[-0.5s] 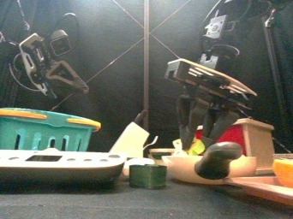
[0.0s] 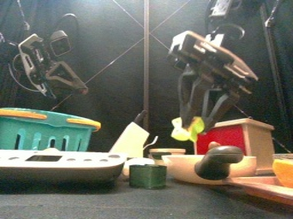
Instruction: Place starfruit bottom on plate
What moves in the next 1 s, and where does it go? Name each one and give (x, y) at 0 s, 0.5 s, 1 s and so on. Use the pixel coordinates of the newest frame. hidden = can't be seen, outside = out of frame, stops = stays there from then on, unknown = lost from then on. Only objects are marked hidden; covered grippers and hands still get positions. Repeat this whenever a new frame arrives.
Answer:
yellow-green starfruit piece: (187, 129) (291, 77) hidden

